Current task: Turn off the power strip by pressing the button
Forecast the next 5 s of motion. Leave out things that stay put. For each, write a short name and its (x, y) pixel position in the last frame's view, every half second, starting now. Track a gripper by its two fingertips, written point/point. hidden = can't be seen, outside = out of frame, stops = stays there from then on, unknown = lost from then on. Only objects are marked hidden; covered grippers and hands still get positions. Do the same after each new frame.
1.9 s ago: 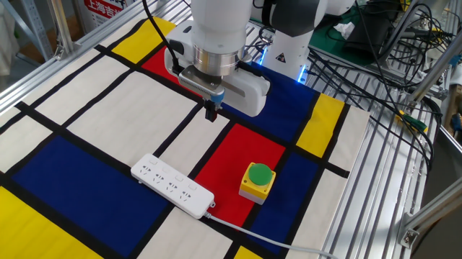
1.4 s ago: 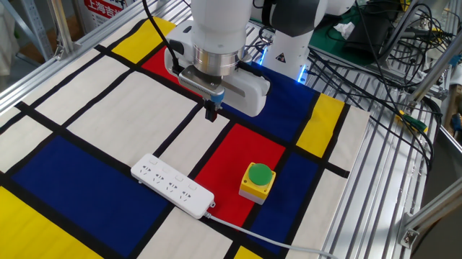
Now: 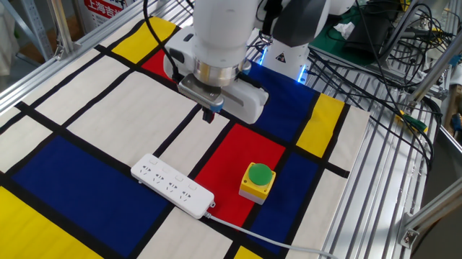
gripper: (208, 119)/(208, 119) (204, 125)/(204, 125) (204, 126)/(204, 126) (204, 125)/(204, 125) (204, 125)/(204, 125) (204, 125)/(204, 125) (204, 124)/(204, 124) (195, 128)/(195, 128) (191, 137)/(191, 137) (195, 145)/(195, 145) (190, 152)/(190, 152)

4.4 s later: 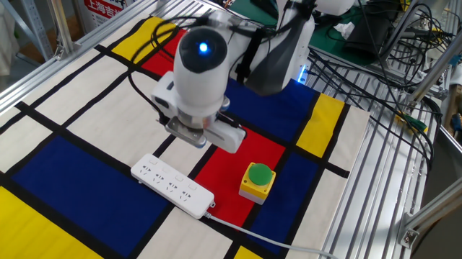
gripper: (194, 142)/(194, 142) (194, 152)/(194, 152) (184, 155)/(184, 155) (181, 159)/(181, 159) (175, 164)/(175, 164) (167, 166)/(167, 166) (166, 167)/(166, 167) (167, 166)/(167, 166) (167, 167)/(167, 167) (167, 165)/(167, 165) (165, 163)/(165, 163)

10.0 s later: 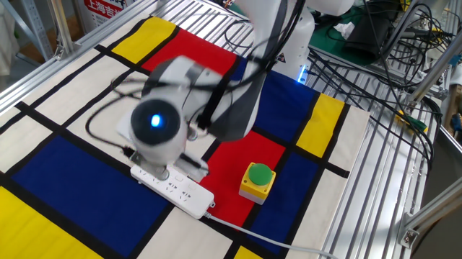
gripper: (166, 157)/(166, 157) (171, 149)/(171, 149) (179, 138)/(179, 138) (179, 129)/(179, 129) (183, 128)/(183, 128) (184, 130)/(184, 130) (184, 130)/(184, 130) (191, 115)/(191, 115) (197, 105)/(197, 105) (200, 94)/(200, 94) (202, 94)/(202, 94)

